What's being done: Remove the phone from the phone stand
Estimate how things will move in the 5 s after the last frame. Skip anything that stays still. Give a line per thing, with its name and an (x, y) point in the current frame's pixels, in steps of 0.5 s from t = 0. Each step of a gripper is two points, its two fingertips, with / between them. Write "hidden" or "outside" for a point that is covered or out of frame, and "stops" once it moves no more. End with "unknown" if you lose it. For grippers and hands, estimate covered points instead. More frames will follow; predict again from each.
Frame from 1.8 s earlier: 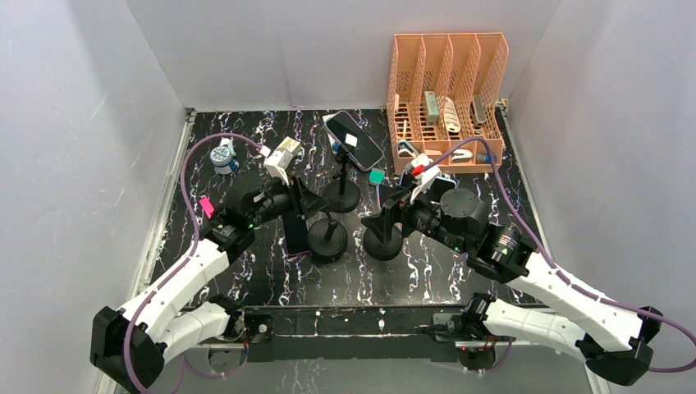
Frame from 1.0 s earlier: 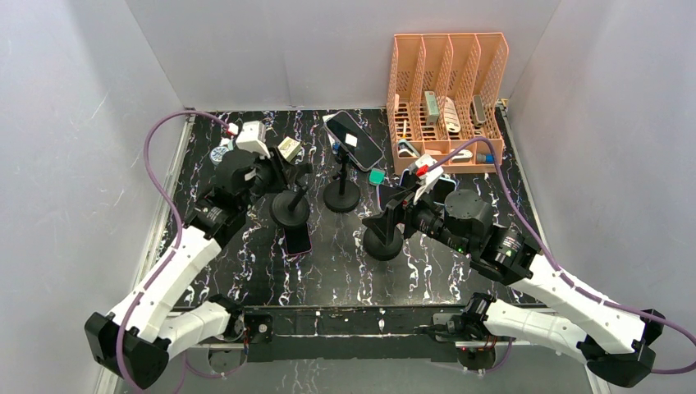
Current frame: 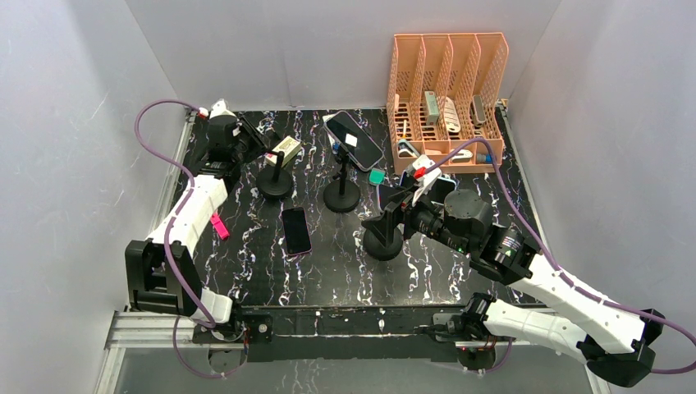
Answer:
black round-base phone stand: (273, 170) (284, 162) (294, 152) (299, 144) stops
robot's left gripper: (261, 143)/(267, 139) (267, 138)/(272, 133) (274, 124)/(279, 119) (280, 119)/(286, 113) (268, 123)/(283, 109) (264, 164)/(279, 154) (314, 200)/(329, 198) (353, 206)/(370, 206) (369, 198)/(385, 194) (379, 204)/(392, 199) (386, 204)/(394, 201)
robot's right gripper: (363, 220)/(386, 199) (363, 220)/(387, 198) (364, 219)/(389, 198) (366, 221)/(391, 200) (366, 220)/(391, 200) (368, 210)/(395, 190) (374, 205)/(402, 186) (378, 204)/(406, 186) stops

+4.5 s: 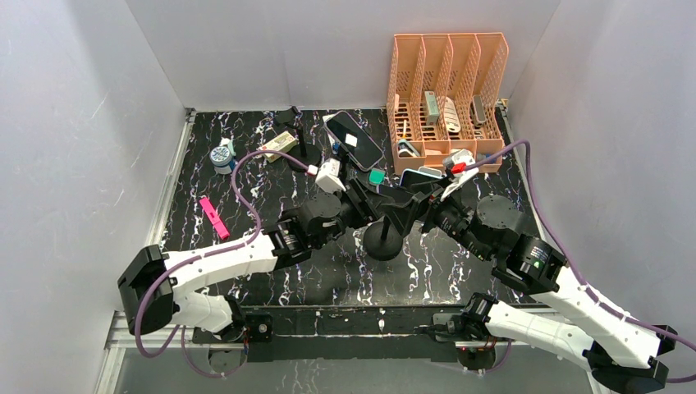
black round-base phone stand: (384, 229) (384, 229) (384, 229) (384, 227) (377, 228) (353, 233) (348, 229) stops
black phone with lilac edge: (396, 198) (396, 198) (396, 198) (398, 197) (391, 201) (367, 208) (359, 204) (358, 202) stops
robot's left gripper: (379, 204)/(392, 199) (386, 204)/(394, 201) (390, 200)/(397, 198) (394, 202)/(396, 201) (385, 205)/(388, 205) (360, 209)/(363, 209) (349, 199)/(350, 198) stops
robot's right gripper: (382, 204)/(410, 186) (381, 206)/(408, 189) (379, 207)/(407, 190) (380, 206)/(407, 189) (378, 207)/(405, 189) (369, 212)/(395, 189) (364, 233)/(385, 205) (365, 234)/(388, 208) (362, 235)/(384, 209) (356, 229)/(378, 204) (353, 229)/(375, 204)

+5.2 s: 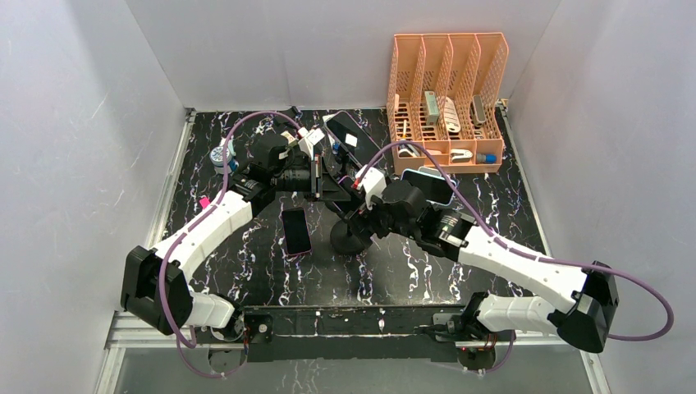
robot's left gripper: (350, 199)/(351, 199) (349, 199)/(350, 199) (345, 201)/(352, 200) (325, 194)/(339, 193) (334, 206)/(349, 208) (344, 215)/(357, 213) (355, 213)/(359, 212) stops

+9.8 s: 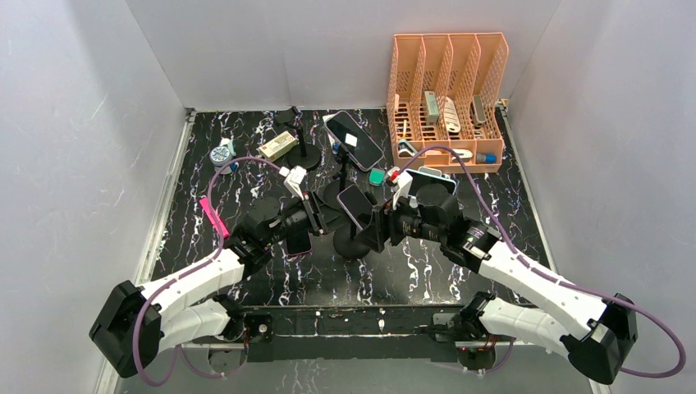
black phone with lilac edge: (357, 207) (358, 204) (353, 189) (349, 175) (337, 158) (326, 156) (323, 154) (324, 153) (324, 153) (322, 156) (308, 172)
robot's left gripper: (349, 215)/(353, 215) (339, 221)/(352, 220) (318, 204)/(335, 203) (302, 182)/(319, 183) (304, 163)/(318, 165) (318, 159)/(329, 158) (321, 160)/(328, 159) (321, 160)/(325, 159) (322, 159)/(324, 159) (321, 161)/(323, 161) (307, 171)/(309, 171)
robot's right gripper: (355, 236)/(371, 222) (356, 234)/(371, 220) (358, 222)/(373, 204) (350, 208)/(366, 188) (332, 191)/(348, 170) (317, 185)/(337, 164) (318, 180)/(341, 161) (318, 180)/(340, 162) (317, 182)/(339, 163) (315, 184)/(339, 165) (320, 188)/(346, 164)

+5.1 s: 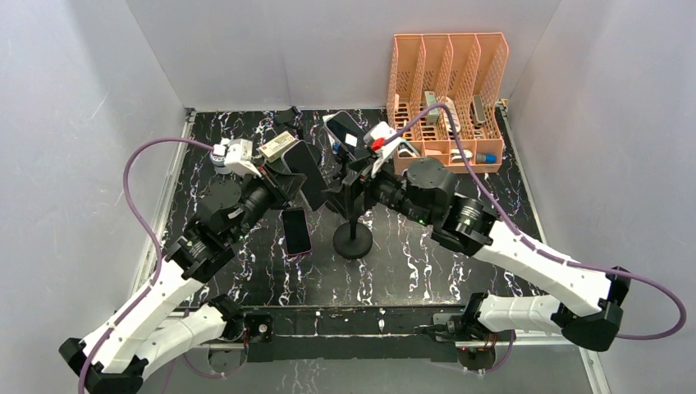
black phone with lilac edge: (306, 175) (282, 200) (269, 223) (269, 230) (272, 234) (276, 235) (277, 233) (276, 232) (275, 232) stops
robot's left gripper: (301, 174)/(303, 173) (265, 194)/(268, 193) (268, 214)/(271, 214) (262, 227)/(265, 226) (271, 230)/(273, 229) (272, 231)/(274, 230) (273, 228)/(275, 227) (272, 226)/(275, 224) (265, 228)/(271, 225) (262, 229)/(269, 226) (260, 230)/(270, 227)
robot's right gripper: (322, 190)/(348, 165) (347, 211)/(370, 184) (361, 219)/(385, 193) (366, 226)/(389, 201) (367, 228)/(390, 204) stops

